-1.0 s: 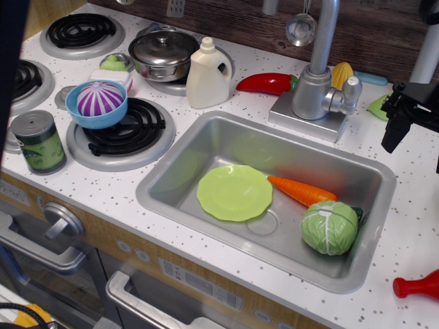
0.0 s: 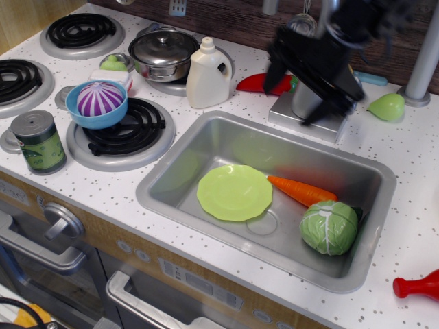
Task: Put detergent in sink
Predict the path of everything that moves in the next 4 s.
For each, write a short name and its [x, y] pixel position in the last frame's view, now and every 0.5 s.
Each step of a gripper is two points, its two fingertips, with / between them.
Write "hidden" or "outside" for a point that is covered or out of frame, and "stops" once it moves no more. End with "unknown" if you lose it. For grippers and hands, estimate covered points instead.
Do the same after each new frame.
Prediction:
cream detergent bottle: [209, 76] [209, 76] [209, 76] [209, 76] [209, 76] [208, 79] [207, 82] [218, 119] [237, 188]
black robot gripper: [268, 91]/[306, 123] [210, 36]/[236, 72] [198, 11]/[220, 45] [208, 23]/[228, 55] [206, 40]/[224, 71] [208, 53]/[223, 77] [209, 66]/[221, 84] [222, 101]/[236, 119] [238, 167]/[258, 187]

